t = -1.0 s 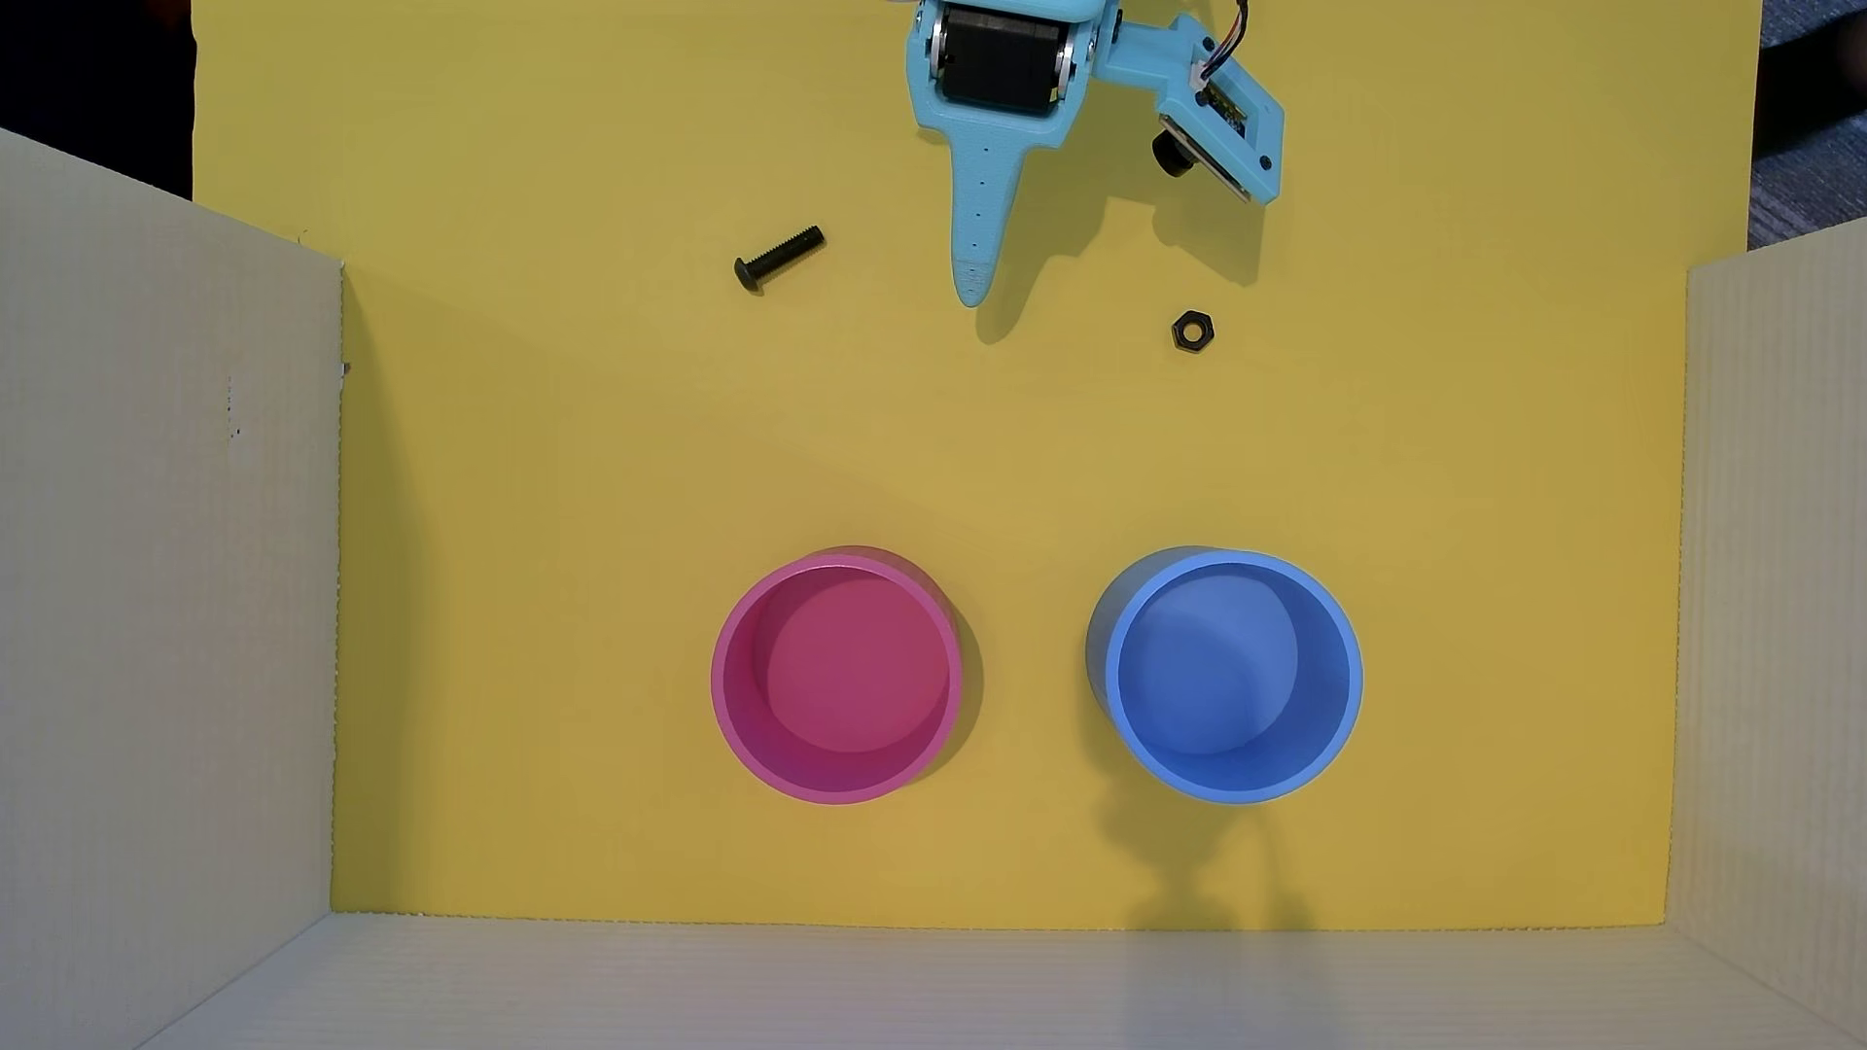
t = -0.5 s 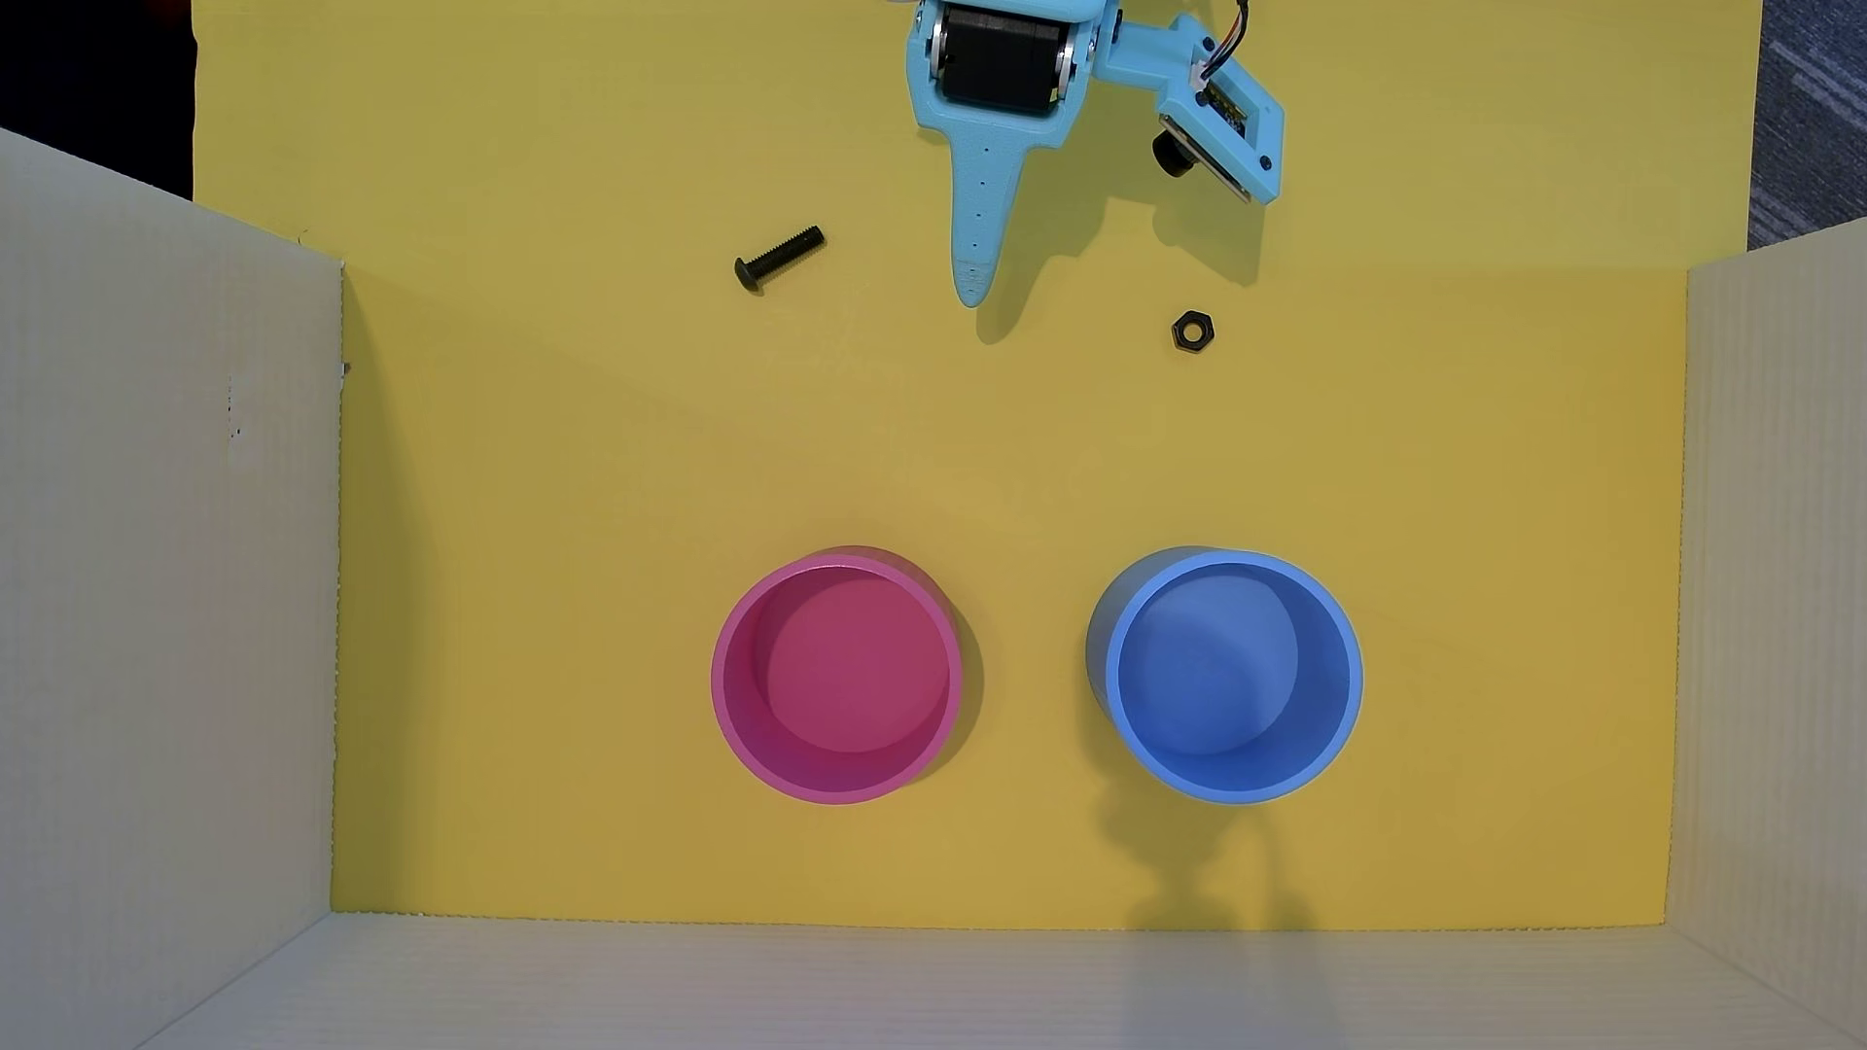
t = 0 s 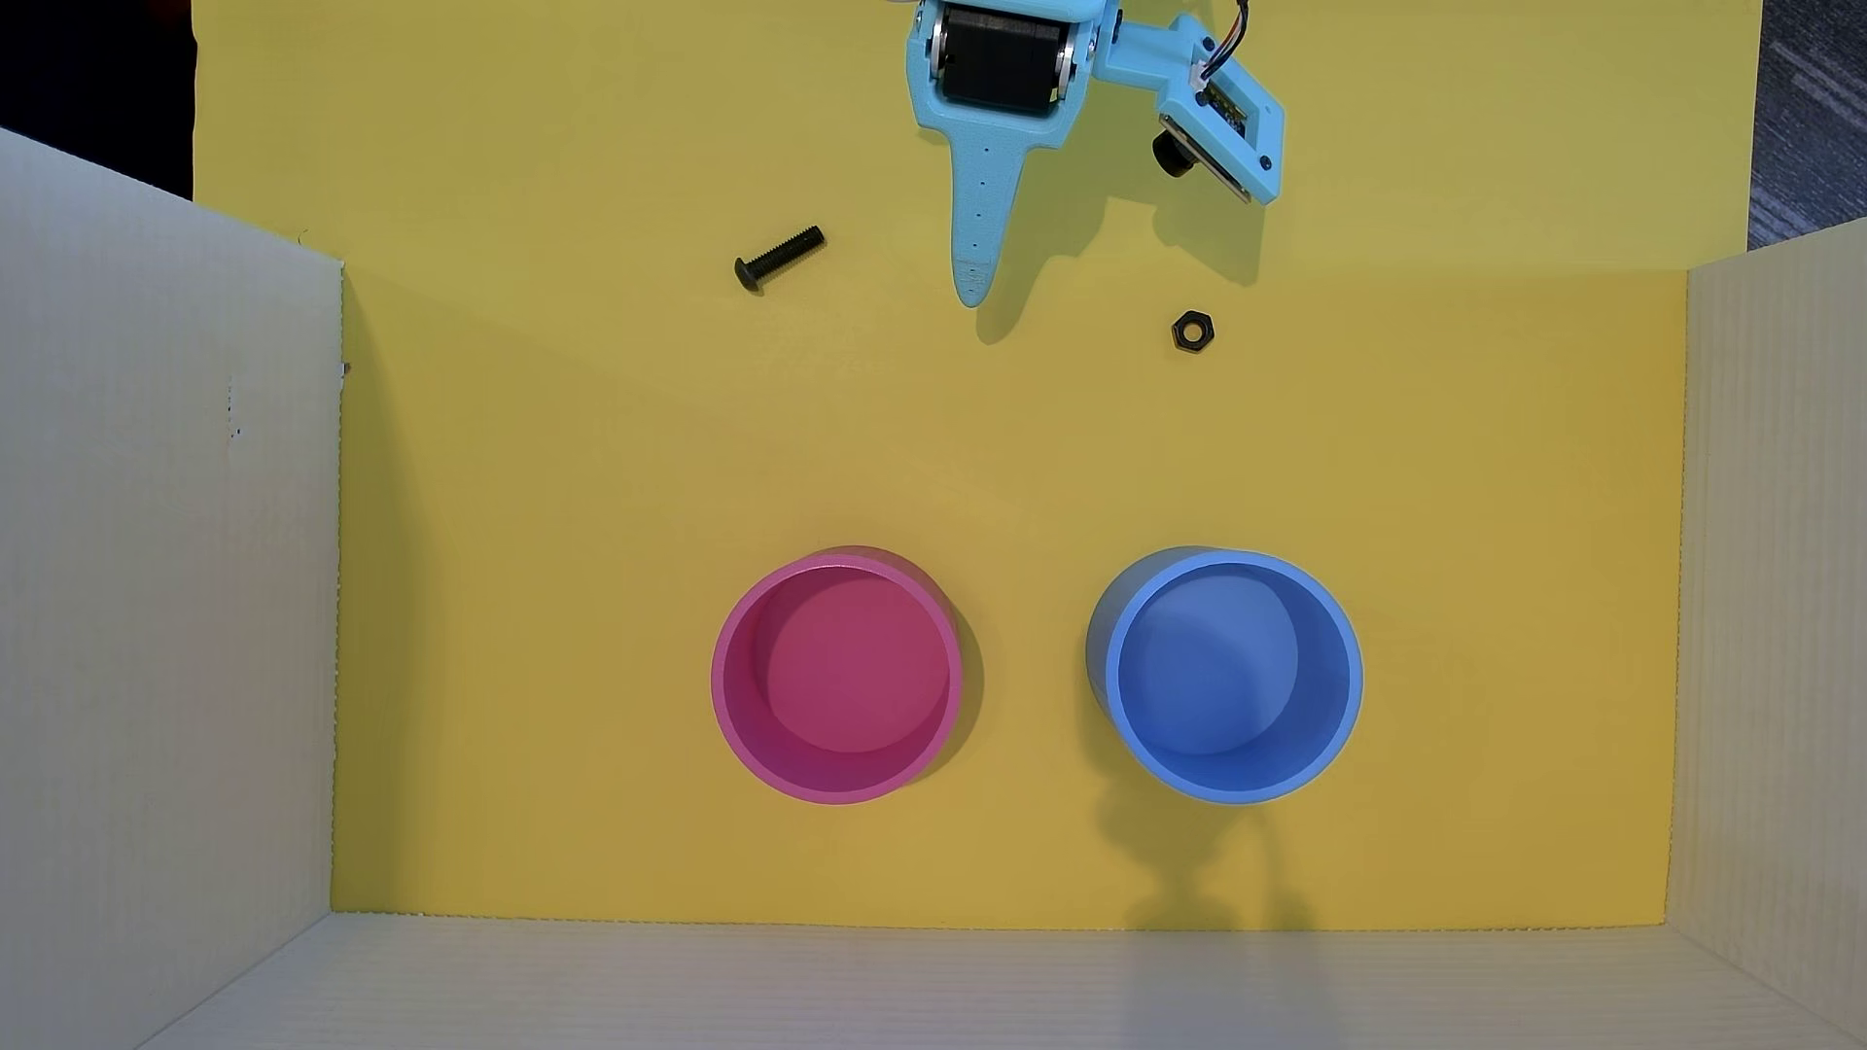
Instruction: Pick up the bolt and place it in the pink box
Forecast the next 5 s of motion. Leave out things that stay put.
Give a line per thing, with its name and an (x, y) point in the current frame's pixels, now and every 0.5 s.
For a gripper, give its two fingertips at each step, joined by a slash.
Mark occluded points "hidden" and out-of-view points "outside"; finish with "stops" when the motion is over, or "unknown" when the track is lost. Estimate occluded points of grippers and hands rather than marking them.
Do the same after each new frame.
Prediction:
gripper: (983, 242)/(988, 203) (980, 242)/(986, 203) (841, 160)/(861, 153) (680, 181)/(732, 153) (674, 100)/(688, 44) (751, 155)/(750, 96) (767, 176)/(761, 120) (771, 189)/(765, 135) (791, 200)/(786, 144) (807, 202)/(802, 144) (793, 238)/(792, 228)

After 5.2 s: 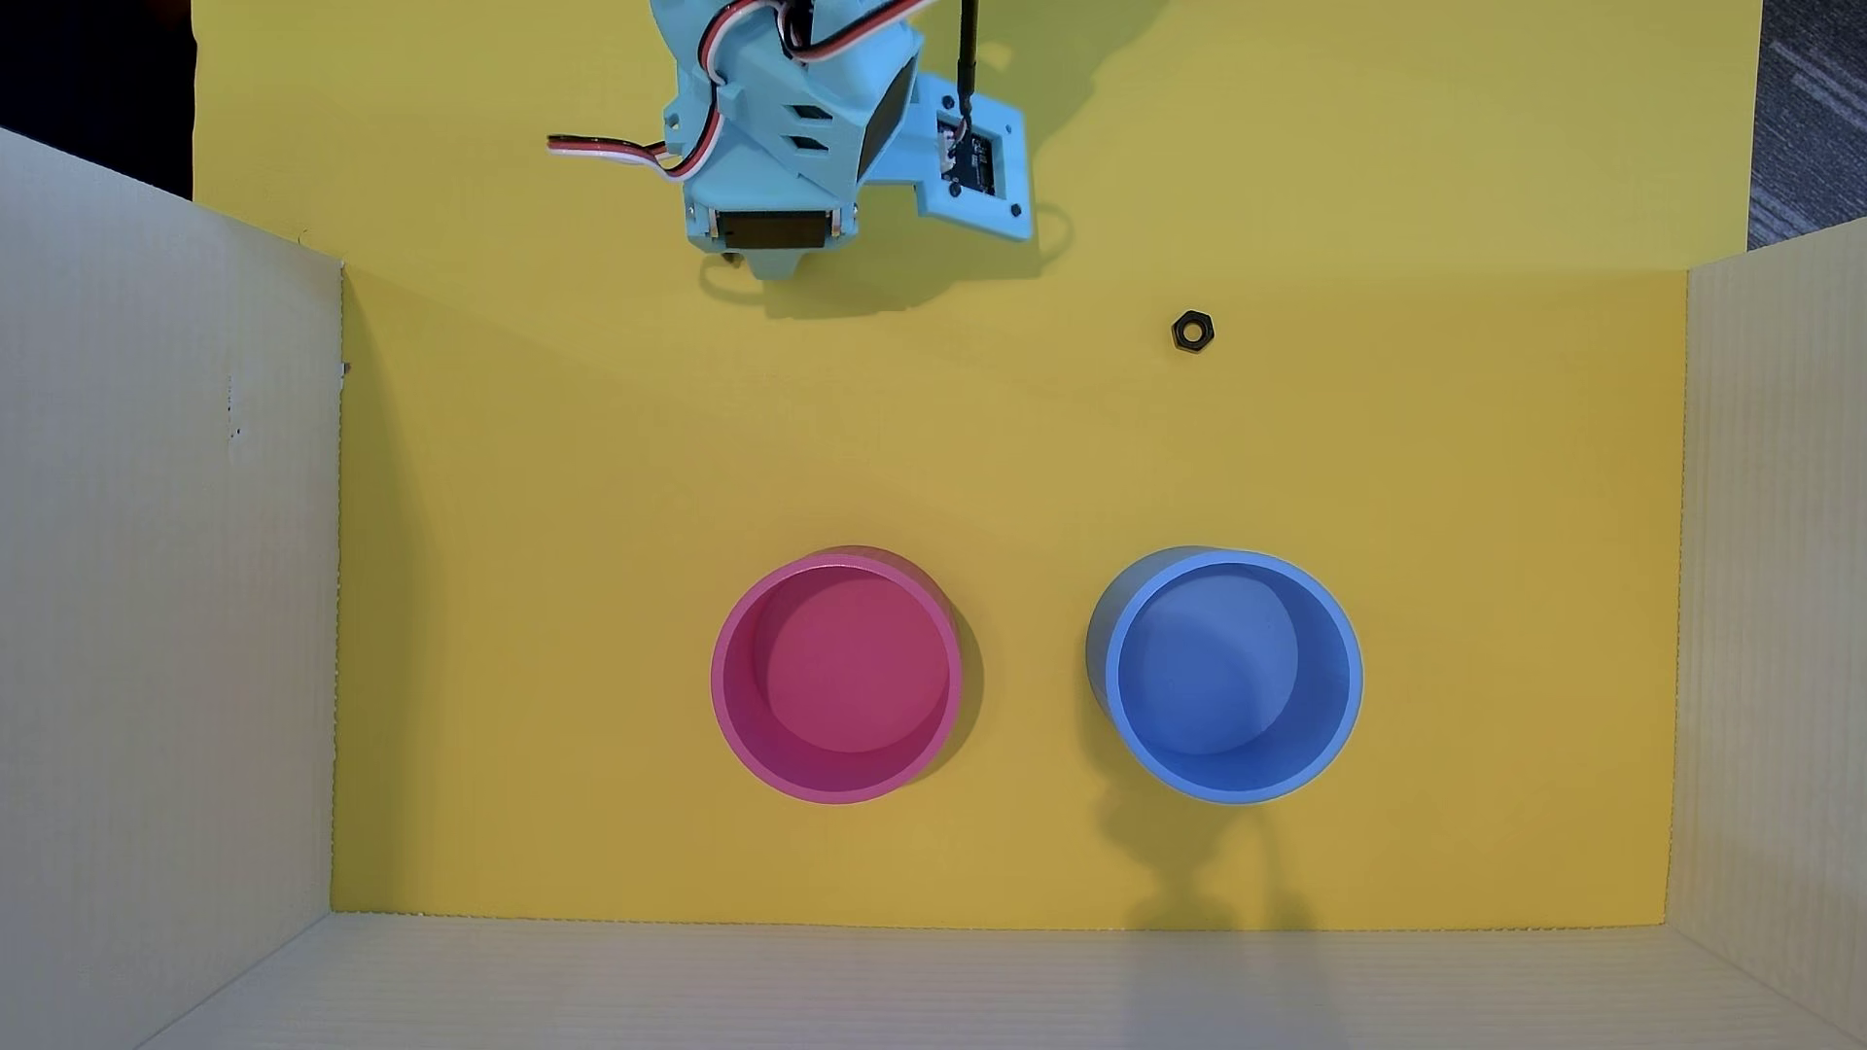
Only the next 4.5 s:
black bolt: hidden hidden (700, 464) hidden hidden (796, 642) stops
gripper: (791, 241)/(790, 234) (701, 370)/(702, 362) (791, 511)/(793, 502) (832, 636)/(833, 627) (908, 705)/(912, 660) (909, 689)/(909, 685) (920, 532)/(921, 530) (938, 409)/(939, 409) (992, 280)/(993, 279) (1036, 246)/(1036, 245)

